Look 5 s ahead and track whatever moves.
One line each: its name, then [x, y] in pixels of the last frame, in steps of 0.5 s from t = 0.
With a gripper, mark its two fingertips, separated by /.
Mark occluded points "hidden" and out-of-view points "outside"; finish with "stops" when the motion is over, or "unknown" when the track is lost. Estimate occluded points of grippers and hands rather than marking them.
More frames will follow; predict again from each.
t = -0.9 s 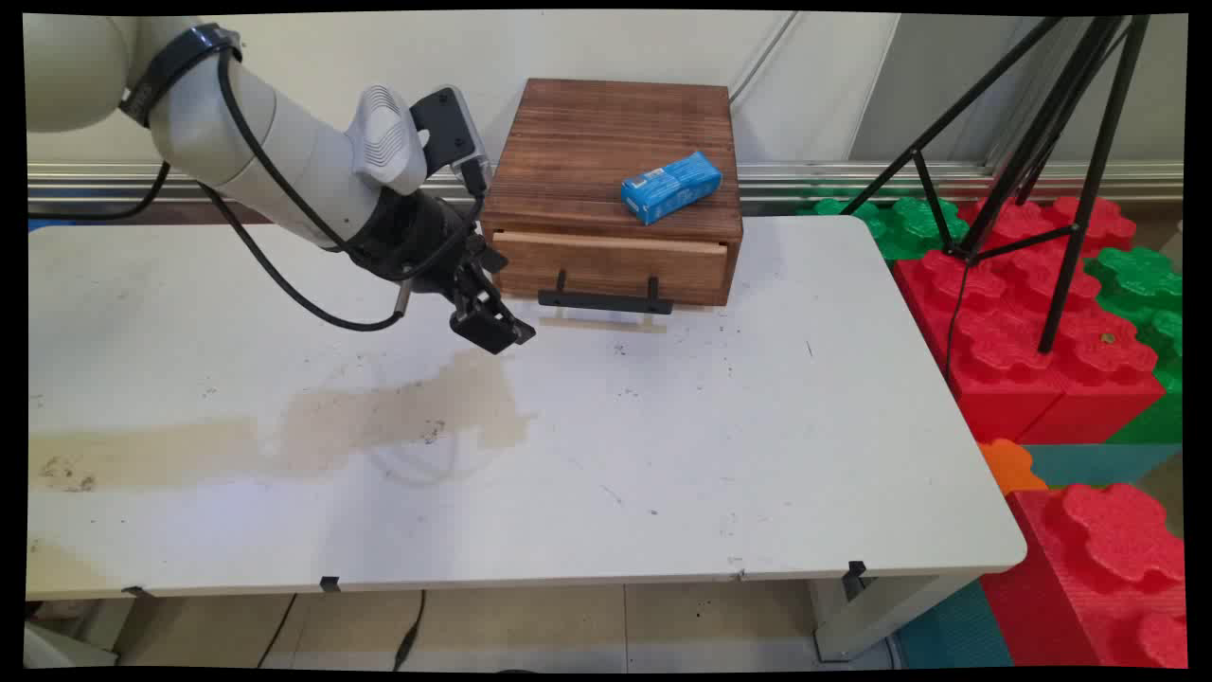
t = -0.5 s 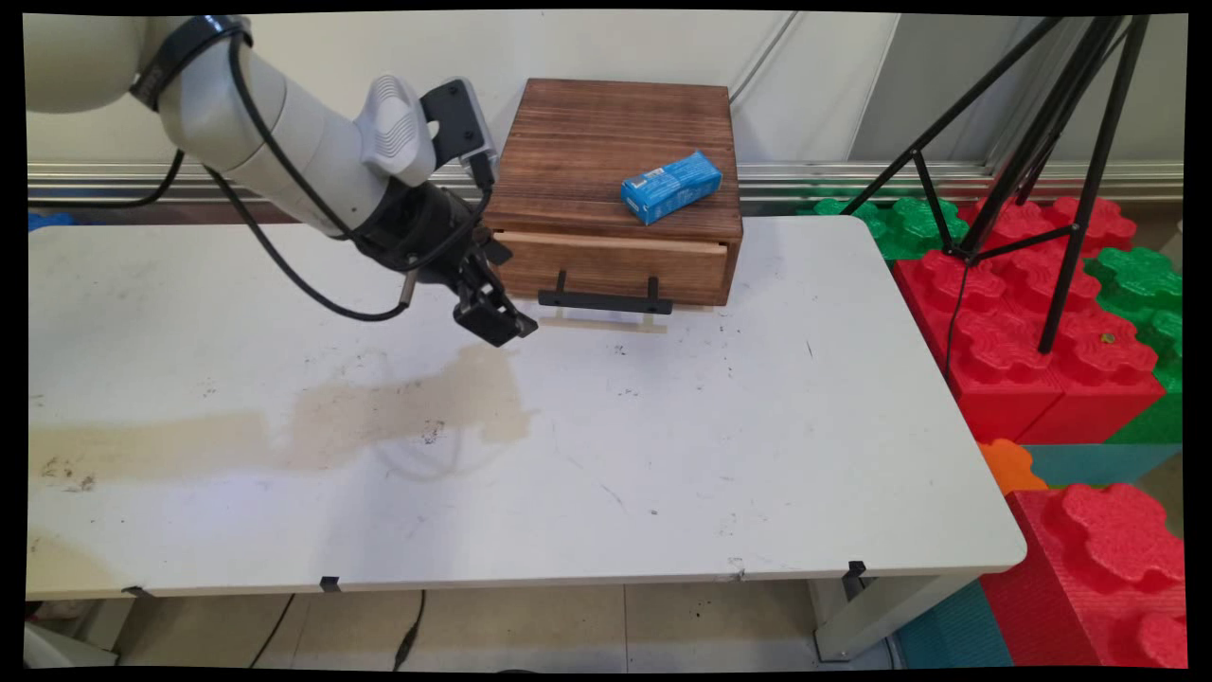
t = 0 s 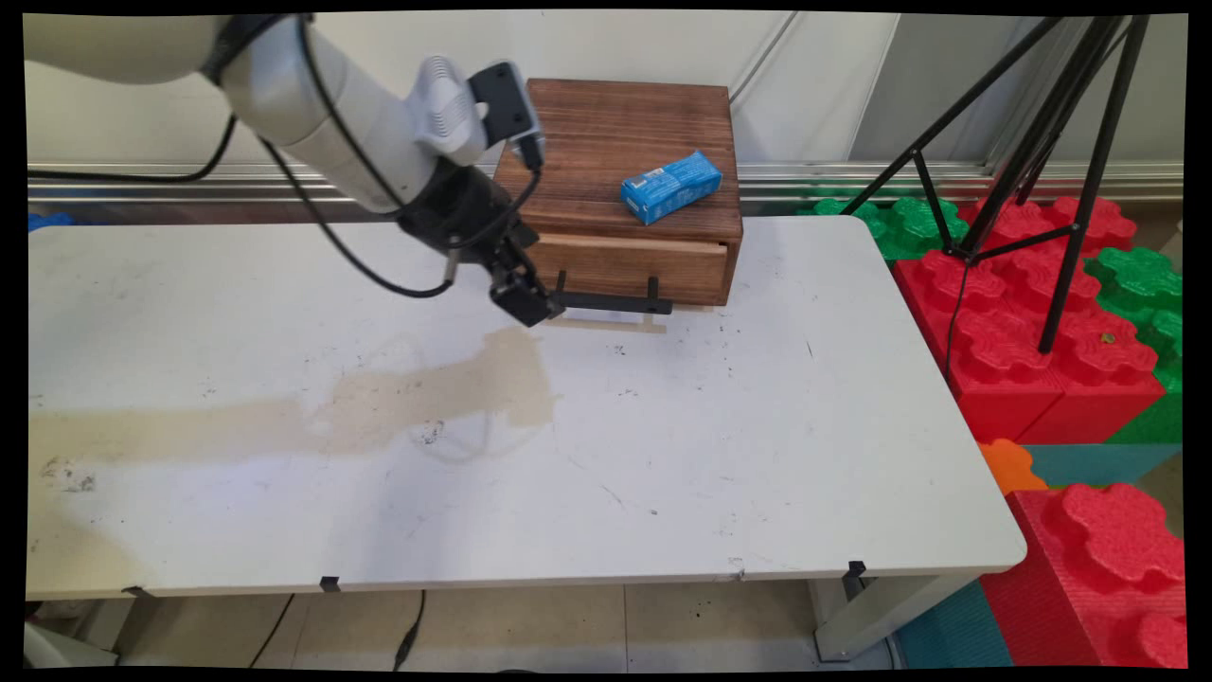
wooden drawer with black handle: [615, 208] [615, 208] [615, 208] [615, 208] [615, 209] [615, 212] [615, 220] [613, 233] [612, 245] [611, 257] [610, 268]
black robot gripper: [532, 324]/[561, 309] [578, 312]/[598, 296] [599, 324]/[608, 299] [618, 338]/[616, 303] [635, 352]/[623, 308] [637, 364]/[623, 314] [638, 378]/[623, 325] [636, 400]/[620, 343] [634, 420]/[618, 360] [631, 439]/[616, 377] [627, 458]/[612, 392]

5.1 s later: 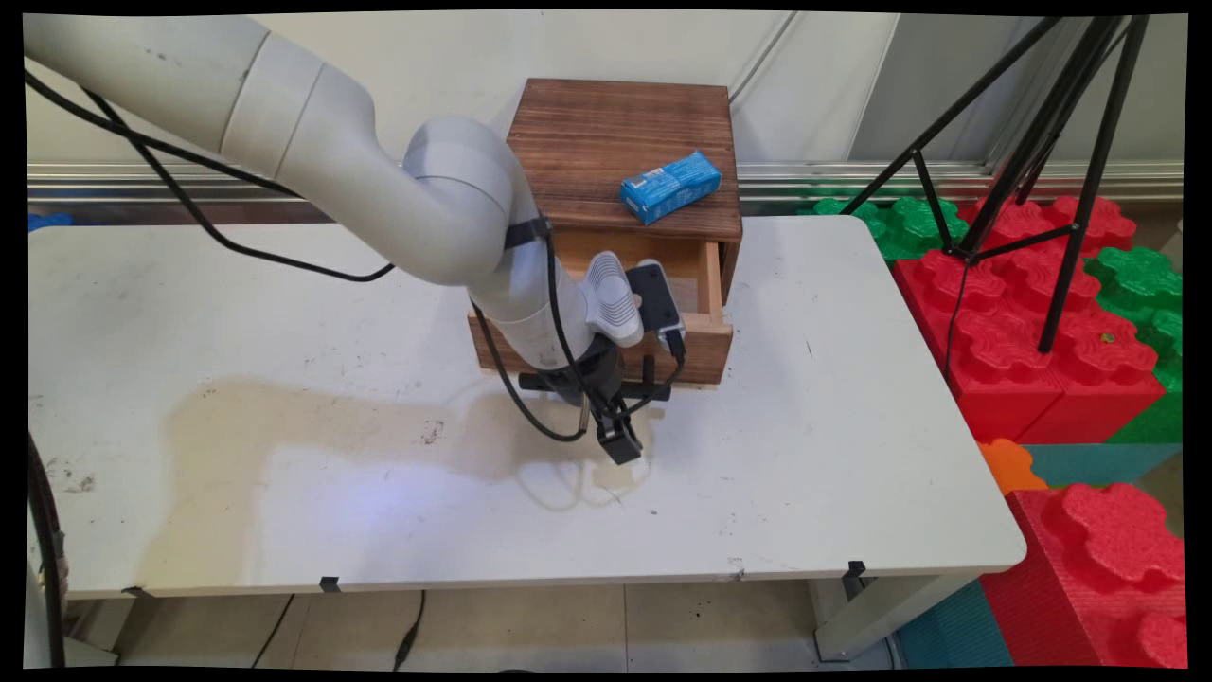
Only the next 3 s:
wooden drawer with black handle: [610, 269] [610, 278] [608, 294] [607, 309] [605, 324] [604, 337] [602, 349]
black robot gripper: [627, 460]/[612, 394] [627, 476]/[612, 407] [623, 500]/[609, 427] [617, 527]/[604, 451] [612, 551]/[601, 472] [610, 573]/[599, 491] [608, 591]/[597, 508]

